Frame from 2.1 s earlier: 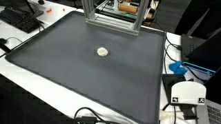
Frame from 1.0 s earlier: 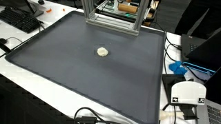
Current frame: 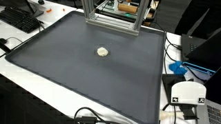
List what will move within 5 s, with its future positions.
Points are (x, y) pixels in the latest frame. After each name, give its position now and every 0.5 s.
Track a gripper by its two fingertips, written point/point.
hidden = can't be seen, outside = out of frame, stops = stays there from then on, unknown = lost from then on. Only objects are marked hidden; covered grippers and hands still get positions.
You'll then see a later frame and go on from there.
wooden dough roller: (128, 6) (128, 6) (128, 6) (128, 6) (127, 6) (125, 9) (122, 12) (119, 16) (116, 22) (114, 29) (110, 35)
black robot gripper: outside outside outside outside outside outside outside outside outside (110, 15)/(117, 17) (108, 19)/(114, 21)

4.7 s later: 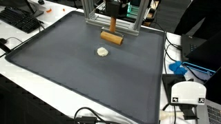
wooden dough roller: (112, 32) (108, 37) (105, 41) (103, 43) (102, 44) (101, 45) (100, 46) (99, 46) (100, 46) (100, 46) (100, 44)
black robot gripper: (110, 15)/(117, 17) (105, 22)/(112, 24) (102, 28)/(108, 30) (100, 30)/(106, 33) (98, 33)/(104, 35) (98, 33)/(103, 36) (97, 34)/(102, 37) (96, 34)/(102, 37) (98, 33)/(103, 36) (99, 32)/(104, 35) (99, 31)/(105, 34)

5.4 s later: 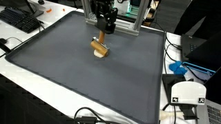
white dough: (100, 53) (100, 52) (100, 52) (100, 52) (99, 53) (98, 54) (98, 54) (98, 54) (97, 55) (94, 57) (92, 59)
wooden dough roller: (100, 43) (101, 43) (103, 41) (105, 41) (104, 42) (103, 43) (103, 44) (102, 44) (102, 46) (99, 48) (96, 50)
black robot gripper: (99, 30)/(105, 33) (100, 29)/(106, 32) (101, 28)/(107, 30) (103, 28)/(109, 30) (102, 30)/(108, 32) (100, 32)/(106, 35) (99, 35)/(105, 37) (98, 35)/(104, 37) (97, 37)/(103, 40) (94, 39)/(100, 42) (91, 40)/(97, 43)

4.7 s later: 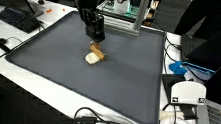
white dough: (93, 58) (91, 59) (89, 60) (88, 61) (88, 61) (88, 61) (88, 61) (87, 62) stops
wooden dough roller: (97, 49) (95, 50) (92, 51) (90, 53) (89, 53) (88, 54) (92, 53) (91, 53) (87, 56) (85, 58) (84, 58)
black robot gripper: (93, 40)/(98, 42) (90, 40)/(96, 43) (88, 41)/(93, 44) (86, 42)/(91, 45) (85, 42)/(90, 45) (84, 43)/(89, 46) (87, 43)/(92, 46) (87, 43)/(92, 46) (83, 45)/(88, 49) (81, 47)/(86, 50) (80, 48)/(86, 51)

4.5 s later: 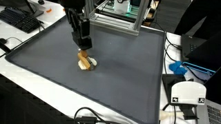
wooden dough roller: (85, 58) (84, 58) (83, 59) (83, 59) (89, 56) (94, 53) (95, 53) (95, 53) (96, 52) (96, 51) (95, 43)
black robot gripper: (80, 47)/(86, 50) (80, 48)/(86, 51) (80, 48)/(85, 51) (80, 48)/(85, 51) (85, 46)/(91, 49) (90, 44)/(96, 47) (91, 44)/(96, 47) (91, 44)/(96, 47) (91, 43)/(97, 45) (92, 42)/(98, 44) (90, 30)/(96, 33)

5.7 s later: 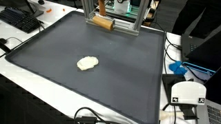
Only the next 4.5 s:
wooden dough roller: (103, 17) (114, 9) (119, 6) (124, 4) (128, 3) (128, 4) stops

